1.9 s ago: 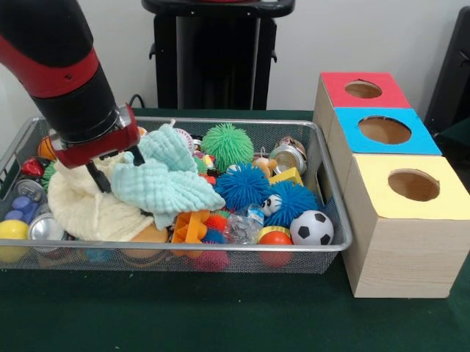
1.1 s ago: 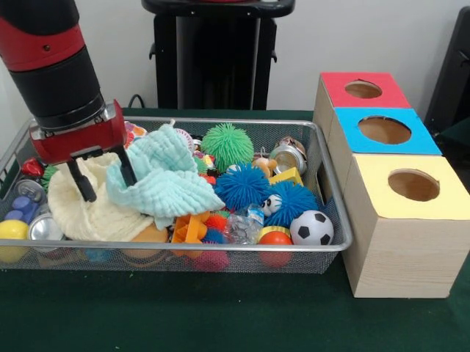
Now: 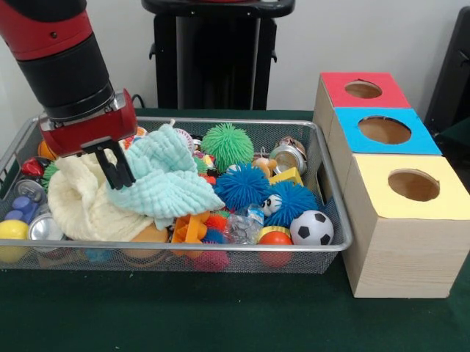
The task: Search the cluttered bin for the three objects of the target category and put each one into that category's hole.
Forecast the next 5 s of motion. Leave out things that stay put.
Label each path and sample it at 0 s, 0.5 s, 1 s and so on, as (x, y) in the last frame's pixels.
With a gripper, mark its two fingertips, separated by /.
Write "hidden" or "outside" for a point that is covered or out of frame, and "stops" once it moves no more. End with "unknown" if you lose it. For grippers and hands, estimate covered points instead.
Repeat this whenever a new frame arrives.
gripper: (120, 189)/(120, 189) (120, 188)/(120, 188) (128, 167)/(120, 169) (158, 147)/(125, 157) (180, 141)/(148, 151) (213, 153)/(183, 162) (244, 163)/(217, 173) (262, 184)/(238, 193) (271, 193)/(248, 202) (281, 191)/(257, 199) (302, 190)/(279, 198)

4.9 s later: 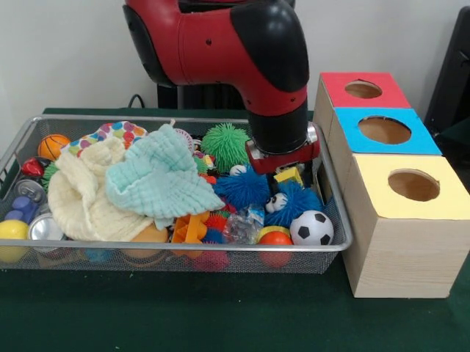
gripper: (299, 188)/(275, 196) (293, 207)/(269, 215) (286, 206)/(262, 214) (285, 193)/(260, 201) (278, 160)/(250, 167) (269, 139)/(240, 142) (273, 131)/(246, 134) (275, 123)/(250, 127) (274, 130)/(250, 133) (266, 149)/(243, 152) (258, 168)/(236, 170)

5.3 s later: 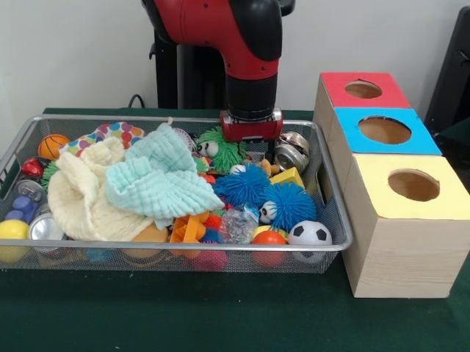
crushed metal can: (292, 153) (292, 151) (289, 154) (281, 158) stops
gripper: (261, 170)/(239, 172) (263, 170)/(241, 173) (255, 171)/(244, 173) (245, 173)/(245, 173) (245, 173)/(245, 173) (245, 171)/(245, 171) (246, 164)/(246, 164) (246, 156)/(246, 156) (247, 149)/(247, 149) (247, 149)/(247, 149) (258, 149)/(236, 152)

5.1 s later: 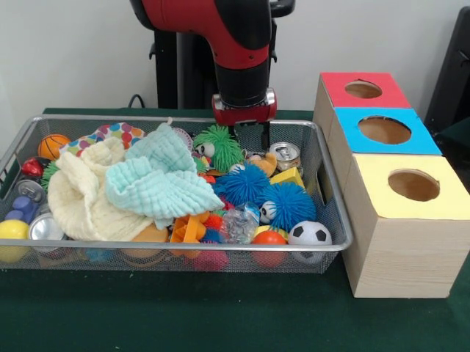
small brown plush toy: (262, 165) (262, 165) (262, 166) (262, 173) (265, 178) (268, 179) (267, 179) (267, 178) (267, 177) (266, 175) (265, 170)
green spiky ball: (217, 148) (217, 148) (217, 149) (222, 153) (229, 158) (235, 162) stops
crushed metal can: (285, 158) (285, 158) (286, 159) (288, 170) (293, 175) stops
gripper: (258, 149)/(236, 152) (259, 150)/(237, 153) (259, 151)/(237, 153) (263, 159)/(240, 162) (264, 176)/(242, 178) (259, 186)/(252, 186) (258, 186)/(252, 186) (258, 185)/(252, 185) (257, 183)/(252, 183) (256, 179)/(250, 179) (255, 173)/(249, 174)

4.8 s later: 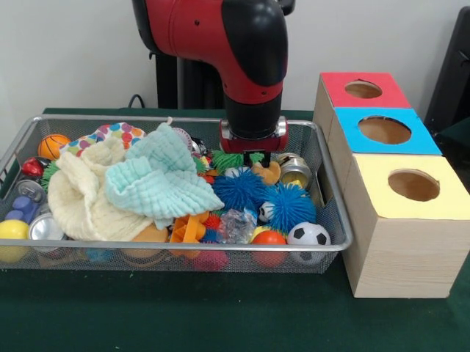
small brown plush toy: (265, 172) (264, 168) (264, 165) (264, 161) (264, 158) (265, 159) (271, 156) (273, 154) (272, 154) (287, 147) (297, 122)
green spiky ball: (237, 161) (238, 161) (238, 160) (241, 160) (246, 163) (250, 165) (254, 168) (256, 169) (257, 169) (259, 168) (262, 165)
gripper: (256, 175)/(250, 176) (255, 170)/(249, 171) (257, 166)/(251, 166) (258, 160)/(252, 160) (259, 157)/(253, 157) (260, 161)/(253, 161) (269, 153)/(262, 153) (269, 154)/(261, 154) (268, 154)/(261, 153) (280, 148)/(273, 148) (292, 116)/(285, 115)

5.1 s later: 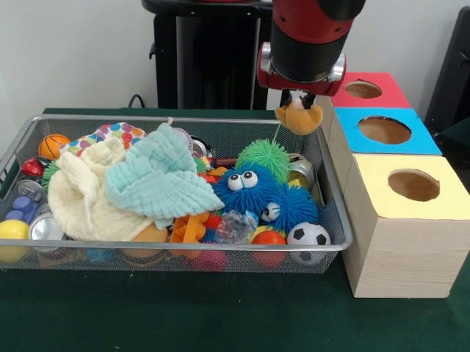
small brown plush toy: (299, 116) (304, 103) (314, 96) (320, 95) (324, 96) (331, 98) (340, 97) (335, 113) (308, 159) (283, 197) (264, 215)
green spiky ball: (263, 164) (284, 151) (290, 148) (302, 152) (303, 149) (307, 150) (310, 150) (308, 153) (301, 170) (292, 181) (276, 184)
gripper: (293, 112)/(286, 111) (297, 100)/(290, 99) (309, 93)/(302, 92) (315, 92)/(308, 91) (317, 92)/(310, 91) (325, 96)/(318, 95) (333, 94)/(326, 93) (330, 107)/(323, 106) (301, 164)/(295, 162) (275, 198)/(268, 197) (255, 223)/(245, 221)

